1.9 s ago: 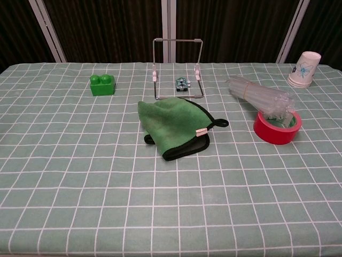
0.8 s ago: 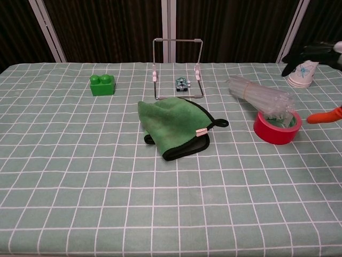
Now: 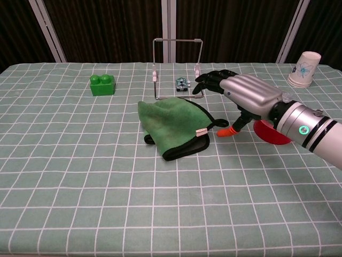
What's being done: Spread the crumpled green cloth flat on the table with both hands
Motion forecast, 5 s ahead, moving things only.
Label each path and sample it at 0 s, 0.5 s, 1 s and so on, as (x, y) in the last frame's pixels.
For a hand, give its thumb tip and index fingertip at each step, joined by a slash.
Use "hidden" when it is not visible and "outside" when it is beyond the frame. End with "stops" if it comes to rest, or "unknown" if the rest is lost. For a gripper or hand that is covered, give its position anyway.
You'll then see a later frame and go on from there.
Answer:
green cloth with black trim: (177, 126) (176, 126) (174, 127) (170, 126) (168, 130) (167, 133) (172, 126) (183, 117) (182, 103) (153, 82) (138, 84)
left robot hand: outside outside outside outside outside outside outside outside outside (27, 96)/(36, 73) (67, 90)/(66, 83)
right robot hand: (217, 134)/(193, 93) (202, 135)/(177, 95) (200, 135)/(173, 90) (191, 126)/(166, 82) (179, 124)/(167, 108) (170, 121)/(166, 117) (174, 93)/(171, 92) (185, 66)/(182, 66) (179, 41)/(176, 41) (147, 12)/(142, 11) (123, 20)/(116, 19)

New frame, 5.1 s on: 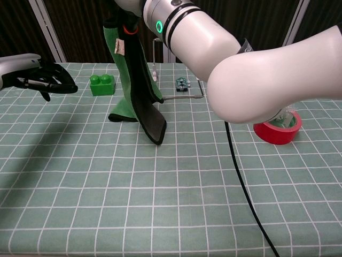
green cloth with black trim: (136, 86) (132, 88) (129, 89) (126, 89) (127, 75) (131, 69) (133, 73) (134, 74) (134, 74) (133, 74) (134, 71)
left robot hand: (77, 89)/(74, 86) (97, 79)/(91, 90) (111, 83)/(103, 94) (124, 86)/(111, 99) (128, 97)/(117, 107) (131, 110)/(122, 110) (141, 112)/(126, 111) (139, 117)/(126, 115) (128, 124)/(121, 118) (129, 118)/(123, 112) (111, 109)/(113, 100)
right robot hand: (118, 23)/(112, 23) (111, 28)/(105, 28) (104, 33)/(98, 33) (100, 34)/(93, 33) (108, 15)/(102, 14) (121, 7)/(115, 5) (122, 14)/(115, 13) (121, 16)/(115, 15) (125, 15)/(119, 15) (125, 15)/(119, 14) (135, 10)/(129, 9)

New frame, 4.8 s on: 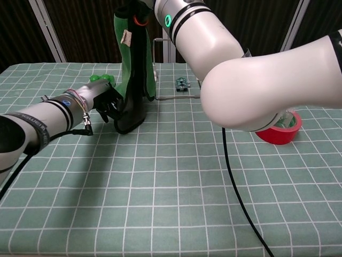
green cloth with black trim: (134, 74) (134, 67) (132, 57) (128, 52) (124, 57) (128, 71) (131, 97) (136, 118) (140, 139) (139, 152) (139, 160)
left robot hand: (122, 116)/(122, 108) (95, 98)/(100, 88) (70, 64)/(72, 53) (53, 40)/(53, 29) (52, 36)/(51, 25) (60, 47)/(57, 37) (72, 88)/(72, 78) (71, 115)/(68, 105) (72, 150)/(66, 141) (71, 179)/(79, 161) (75, 192)/(92, 164)
right robot hand: (128, 15)/(121, 14) (146, 4)/(142, 1) (163, 1)/(160, 0) (171, 4)/(169, 2) (168, 15)/(167, 9) (170, 37)/(169, 31) (176, 76)/(174, 71) (183, 106)/(180, 102) (193, 140)/(190, 135) (198, 159)/(195, 156) (201, 171)/(199, 168)

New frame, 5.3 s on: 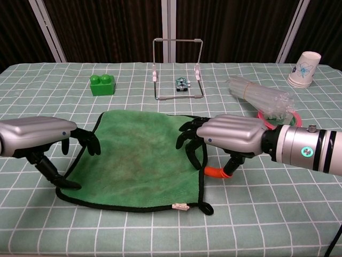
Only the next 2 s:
left robot hand: (81, 187)/(98, 154) (82, 176)/(97, 144) (75, 172)/(91, 140) (53, 153)/(73, 118) (0, 115)/(9, 79)
right robot hand: (202, 170)/(199, 168) (201, 180)/(169, 129) (195, 190)/(160, 138) (222, 158)/(189, 104) (316, 107)/(293, 51)

